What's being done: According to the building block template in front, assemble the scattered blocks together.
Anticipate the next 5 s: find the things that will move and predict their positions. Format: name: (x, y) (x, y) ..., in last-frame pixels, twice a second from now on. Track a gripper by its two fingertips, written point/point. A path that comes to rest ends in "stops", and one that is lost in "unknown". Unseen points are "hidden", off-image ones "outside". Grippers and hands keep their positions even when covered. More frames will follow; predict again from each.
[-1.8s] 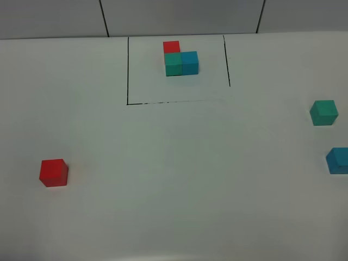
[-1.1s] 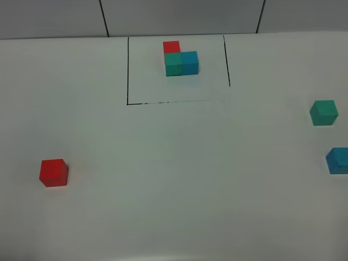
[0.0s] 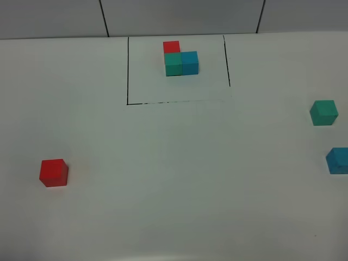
left gripper: outside outside outside outside (37, 166)/(0, 171) (44, 166)/(4, 170) (57, 170)/(15, 174) (66, 172)/(24, 174) (68, 172)/(26, 173) (71, 172)/(29, 174) (73, 177)/(33, 179)

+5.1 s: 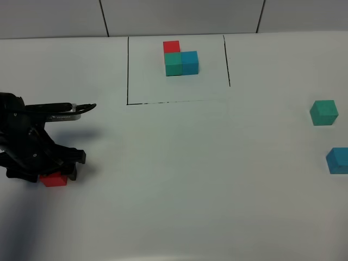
red cube: (54, 173) (53, 172) (53, 163) (103, 136) (145, 119) (174, 117) (189, 115) (189, 118) (190, 121) stops
left gripper: (73, 179)/(34, 182) (66, 179)/(39, 180) (65, 170)/(39, 165) (111, 144)/(93, 133) (149, 130)/(139, 115) (176, 130)/(172, 112) (188, 130)/(189, 111) (187, 133)/(190, 114) (186, 136)/(190, 117) (187, 138)/(191, 116) (189, 138)/(192, 109)

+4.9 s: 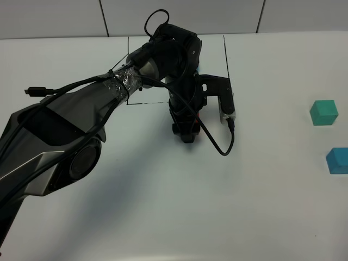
left gripper: (188, 141)/(191, 113) (189, 124)/(190, 96) (159, 81)/(149, 63) (100, 62)/(87, 52) (23, 59)/(12, 56) outside outside outside outside outside outside

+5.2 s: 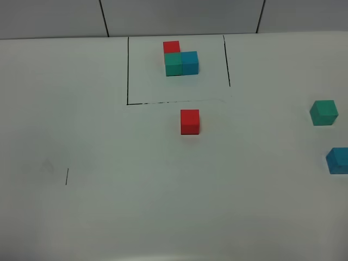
green cube: (324, 113) (324, 113) (324, 113) (324, 113) (324, 113) (324, 113) (324, 113) (324, 113) (324, 113) (325, 113) (321, 103)
right gripper: outside outside outside outside (333, 126)/(347, 124) (311, 115)/(347, 112) (307, 115)/(347, 113) (306, 121)/(346, 117) (306, 123)/(343, 120) (315, 120)/(338, 117) (309, 110)/(334, 108)

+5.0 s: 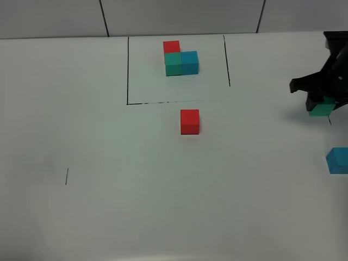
green cube: (321, 103) (263, 124) (228, 135) (199, 144) (191, 142) (191, 143) (191, 143) (190, 143) (190, 142) (190, 141) (190, 138)
right gripper: (309, 110)/(334, 108) (250, 131)/(276, 130) (216, 142)/(241, 141) (187, 151)/(212, 151) (180, 149)/(204, 147) (179, 151)/(203, 149) (179, 151)/(203, 149) (178, 150)/(202, 148) (178, 151)/(202, 148) (178, 149)/(202, 147) (178, 146)/(202, 144)

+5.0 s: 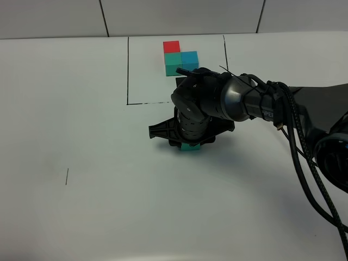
right gripper: (178, 146)/(202, 144) (178, 146)/(202, 144) (175, 146)/(205, 144) (166, 147)/(213, 143) (164, 135)/(217, 127) (200, 127)/(252, 116) (270, 137)/(321, 130) (309, 154)/(345, 150) (323, 166)/(347, 162) (325, 170)/(347, 167) (325, 172)/(347, 168)

